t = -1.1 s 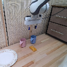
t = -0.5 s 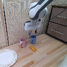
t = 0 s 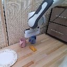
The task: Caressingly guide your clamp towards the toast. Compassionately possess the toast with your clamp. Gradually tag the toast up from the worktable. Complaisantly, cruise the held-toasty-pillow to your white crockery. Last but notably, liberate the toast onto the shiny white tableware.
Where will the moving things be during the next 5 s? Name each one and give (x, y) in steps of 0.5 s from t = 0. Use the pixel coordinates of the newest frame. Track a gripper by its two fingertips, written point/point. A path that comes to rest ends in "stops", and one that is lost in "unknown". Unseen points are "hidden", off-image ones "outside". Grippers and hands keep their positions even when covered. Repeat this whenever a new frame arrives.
golden toy bread: (33, 49) (33, 49) (33, 49) (33, 49) (31, 46) (29, 44) (24, 44) (18, 45) (13, 46) (7, 50) (5, 56)
gripper: (35, 39)/(31, 40) (36, 44)/(31, 46) (36, 48)/(31, 50) (35, 48)/(31, 50) (34, 47)/(31, 48) (31, 43)/(28, 44) (27, 39)/(23, 40) (22, 41)/(18, 42) (14, 45)/(9, 46) (7, 50)/(1, 51) (6, 57)/outside

